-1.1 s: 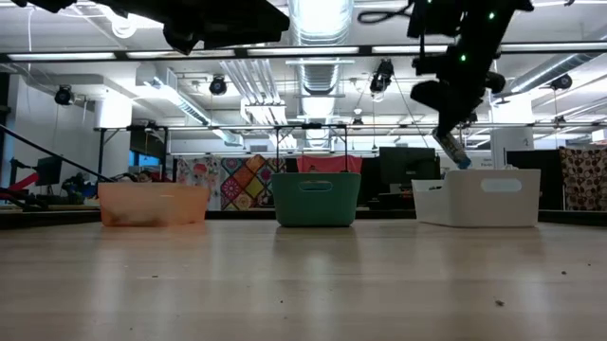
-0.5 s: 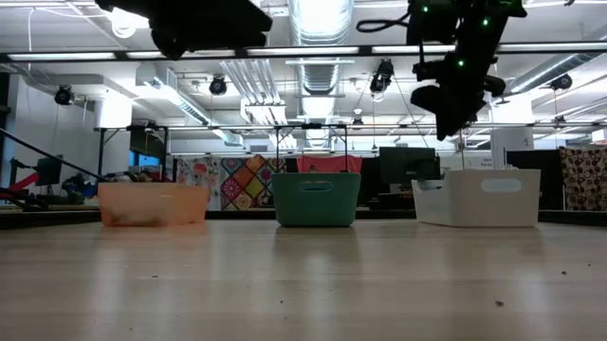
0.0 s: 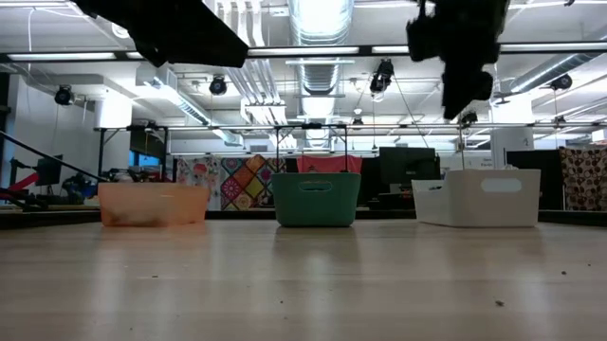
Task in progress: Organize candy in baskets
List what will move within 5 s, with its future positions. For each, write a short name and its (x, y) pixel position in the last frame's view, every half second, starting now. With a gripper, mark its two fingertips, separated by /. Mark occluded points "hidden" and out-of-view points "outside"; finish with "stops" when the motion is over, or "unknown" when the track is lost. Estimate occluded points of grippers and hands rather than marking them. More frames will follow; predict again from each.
dark brown candy packet: hidden hidden hidden hidden hidden (588, 116) (429, 30) (352, 13) (351, 12) (269, 80) (197, 141)
robot's left gripper: (242, 60)/(246, 52) (242, 61)/(246, 53) (244, 55)/(249, 46) (245, 53)/(249, 44) (247, 52)/(251, 42) (264, 45)/(267, 32) outside outside outside (292, 34)/(293, 33) (203, 128)/(204, 129)
robot's right gripper: (444, 108)/(446, 117) (589, 68)/(562, 86) outside outside outside outside (399, 12)/(398, 14) outside outside (366, 32)/(362, 50) (375, 36)/(372, 51)

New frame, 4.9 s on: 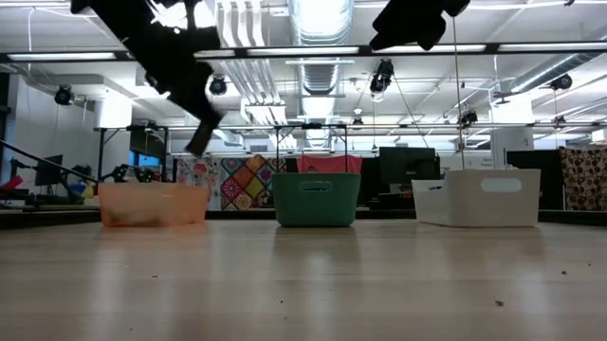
dark brown candy packet: (203, 134) (171, 171) hidden hidden hidden hidden hidden hidden hidden hidden hidden
robot's left gripper: (217, 121)/(217, 121) (182, 161)/(183, 162) (180, 160)/(186, 162) (183, 71)/(179, 68) (150, 54)/(149, 54) (143, 71)/(143, 71) (141, 71)/(141, 71) (154, 92)/(154, 92) stops
robot's right gripper: (376, 28)/(373, 45) (374, 49)/(370, 61) (374, 49)/(371, 63) (392, 63)/(381, 74) (450, 30)/(435, 45) (490, 26)/(474, 41) (497, 70)/(480, 81) (497, 77)/(480, 84) stops

